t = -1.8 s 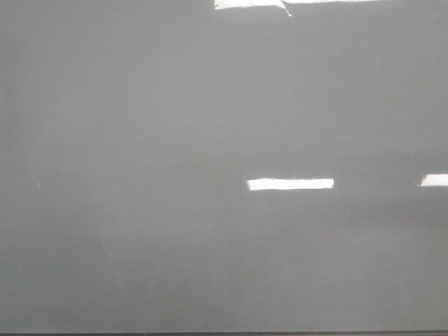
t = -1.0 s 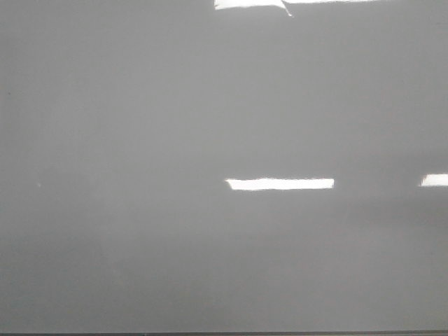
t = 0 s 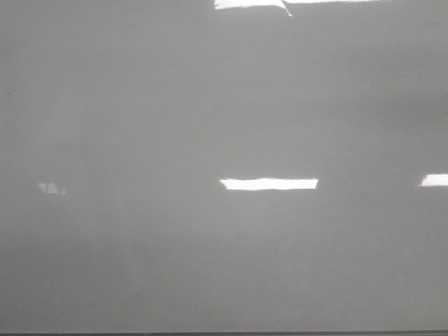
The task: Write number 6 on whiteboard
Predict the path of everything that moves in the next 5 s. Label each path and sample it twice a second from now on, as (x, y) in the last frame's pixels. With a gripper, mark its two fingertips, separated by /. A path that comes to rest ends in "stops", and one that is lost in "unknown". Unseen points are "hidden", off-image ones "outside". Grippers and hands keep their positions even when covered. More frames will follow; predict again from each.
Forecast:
marker pen with red magnet taped on: hidden hidden hidden hidden hidden hidden (1, 73) (3, 46) (73, 48) (185, 68) (205, 72)
left gripper: outside outside outside outside outside outside outside outside outside (147, 122)/(154, 103) (166, 127)/(175, 107)
right gripper: outside outside outside outside outside outside outside outside outside (429, 46)/(404, 24) (289, 71)/(261, 36)

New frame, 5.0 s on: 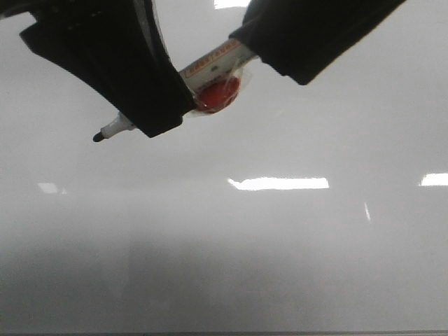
marker pen with red magnet taped on: (205, 72) (212, 65) (214, 67) (383, 6) (363, 18) (348, 32) (345, 74) (338, 68) (326, 58) stops
left gripper: (167, 127)/(175, 107) (177, 120)/(184, 100) (175, 122)/(182, 101) outside outside outside outside outside (142, 22)/(115, 14) (224, 94)/(215, 74) (280, 131)/(282, 106)
right gripper: (286, 71)/(258, 36) (270, 63)/(246, 29) (270, 63)/(246, 29) outside outside (370, 36)/(364, 20) (368, 79)/(360, 63) (364, 74)/(354, 57) (384, 65)/(364, 37) (398, 69)/(372, 34) (399, 73)/(373, 35)

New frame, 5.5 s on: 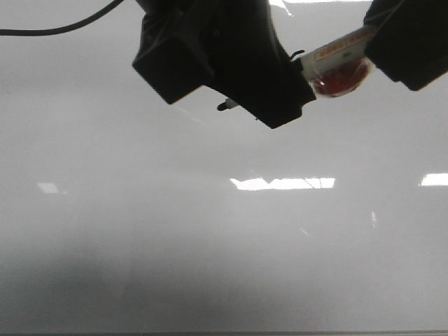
marker pen with red magnet taped on: (324, 60) (51, 6) hidden hidden hidden hidden hidden hidden hidden hidden hidden
left gripper: (288, 119)/(290, 98) (48, 37)/(30, 34) outside outside outside outside outside outside outside outside outside

